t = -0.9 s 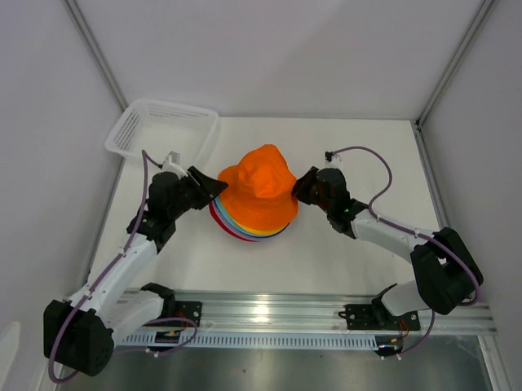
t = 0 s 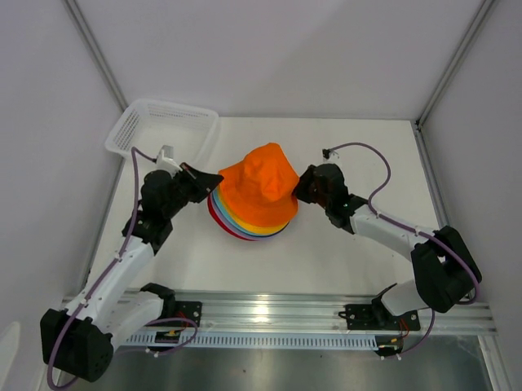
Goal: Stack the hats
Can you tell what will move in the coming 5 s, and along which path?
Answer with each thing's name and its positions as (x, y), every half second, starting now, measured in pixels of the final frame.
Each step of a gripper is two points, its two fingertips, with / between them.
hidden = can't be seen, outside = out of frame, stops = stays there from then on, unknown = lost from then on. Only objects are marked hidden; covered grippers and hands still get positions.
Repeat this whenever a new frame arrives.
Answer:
orange bucket hat: (259, 187) (261, 189) (259, 189) (260, 185) (273, 167) (278, 156) stops
stack of multicoloured hats: (252, 203) (253, 204) (254, 203) (257, 199) (269, 180) (275, 169) stops
robot's left gripper: (221, 177)/(221, 177) (225, 182)/(225, 182) (219, 194)/(219, 194) (224, 188)/(224, 188) (241, 164)/(241, 164) (249, 152)/(249, 152) (236, 157)/(249, 153) (247, 157)/(247, 157) (263, 190)/(263, 190) (251, 194)/(259, 197) (188, 176)/(213, 174)
robot's right gripper: (289, 185)/(289, 185) (291, 187)/(291, 187) (288, 188)/(288, 188) (292, 185)/(292, 185) (307, 171)/(307, 171) (309, 161)/(313, 164) (318, 143)/(332, 150) (321, 138)/(324, 139) (317, 142)/(341, 149) (326, 147)/(351, 155) (349, 154)/(375, 164)

